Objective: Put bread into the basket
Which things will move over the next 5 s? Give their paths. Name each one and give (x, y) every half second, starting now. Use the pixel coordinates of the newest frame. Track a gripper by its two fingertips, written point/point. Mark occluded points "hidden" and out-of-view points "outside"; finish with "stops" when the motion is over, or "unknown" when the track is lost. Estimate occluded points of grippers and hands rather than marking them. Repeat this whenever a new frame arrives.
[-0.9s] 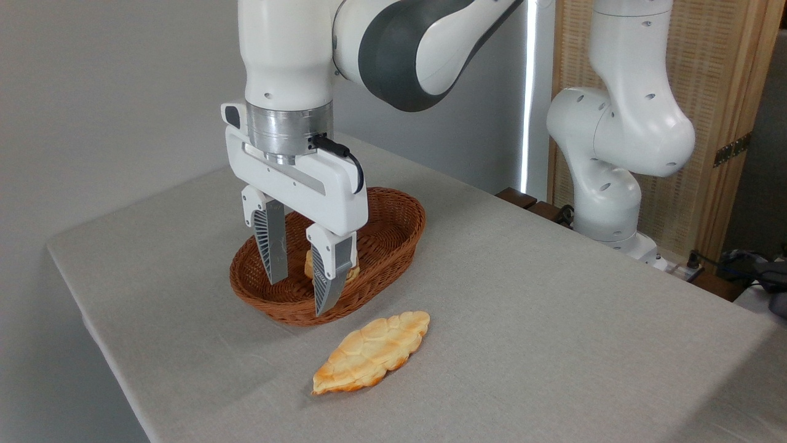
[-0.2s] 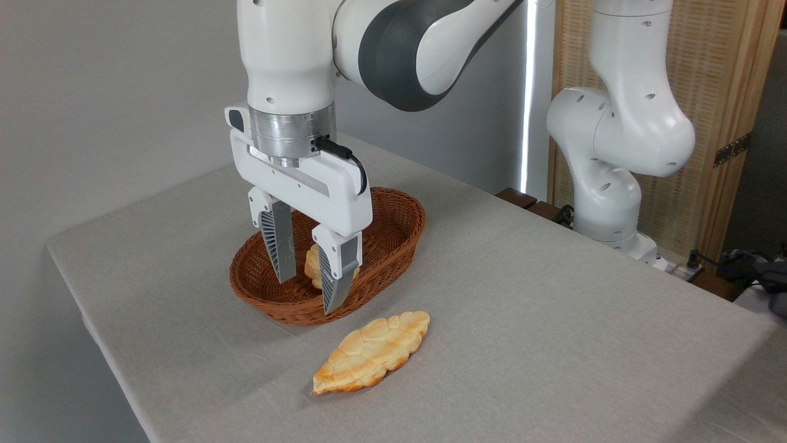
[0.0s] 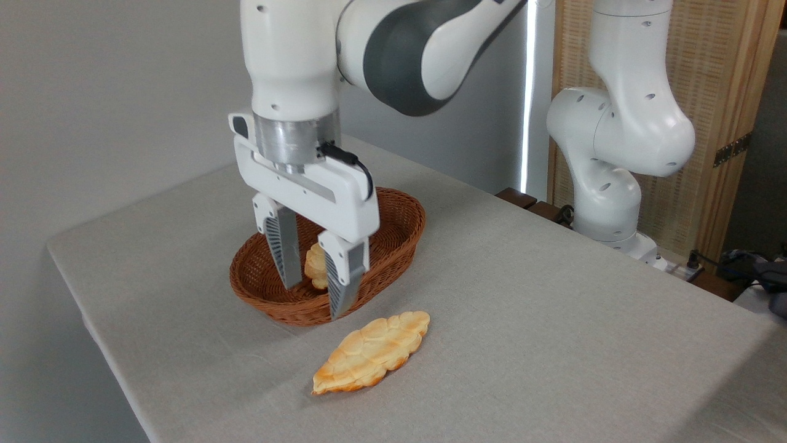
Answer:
robot gripper with gray fingers: (289, 288)/(334, 320) (305, 329)/(354, 359) (321, 357)/(369, 389) (322, 362)/(370, 394) (322, 363)/(369, 394) (323, 362)/(369, 394) (326, 363)/(366, 391) (333, 367)/(357, 385) stops

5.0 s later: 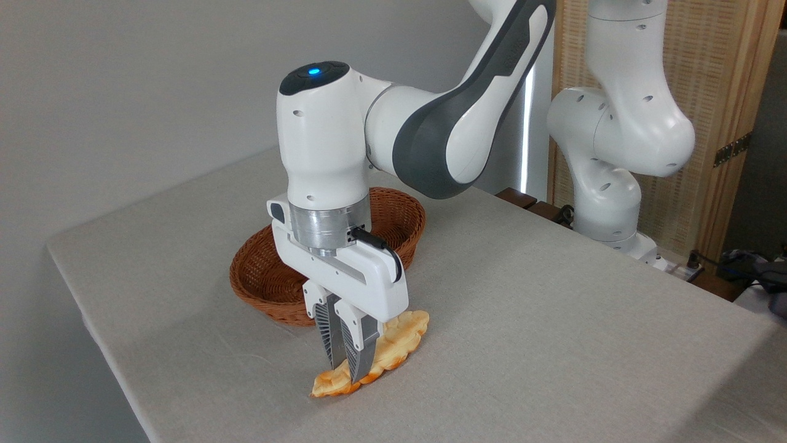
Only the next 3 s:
leaf-shaped golden bread: (371, 353) (375, 357) (363, 325) (351, 297) (337, 289) (323, 281) (315, 276)
robot gripper with gray fingers: (334, 367)/(354, 383) (336, 367)/(355, 380) (324, 330)/(347, 343) (313, 296)/(338, 309) (306, 273)/(329, 287) (298, 251)/(321, 265) (294, 237)/(316, 252)

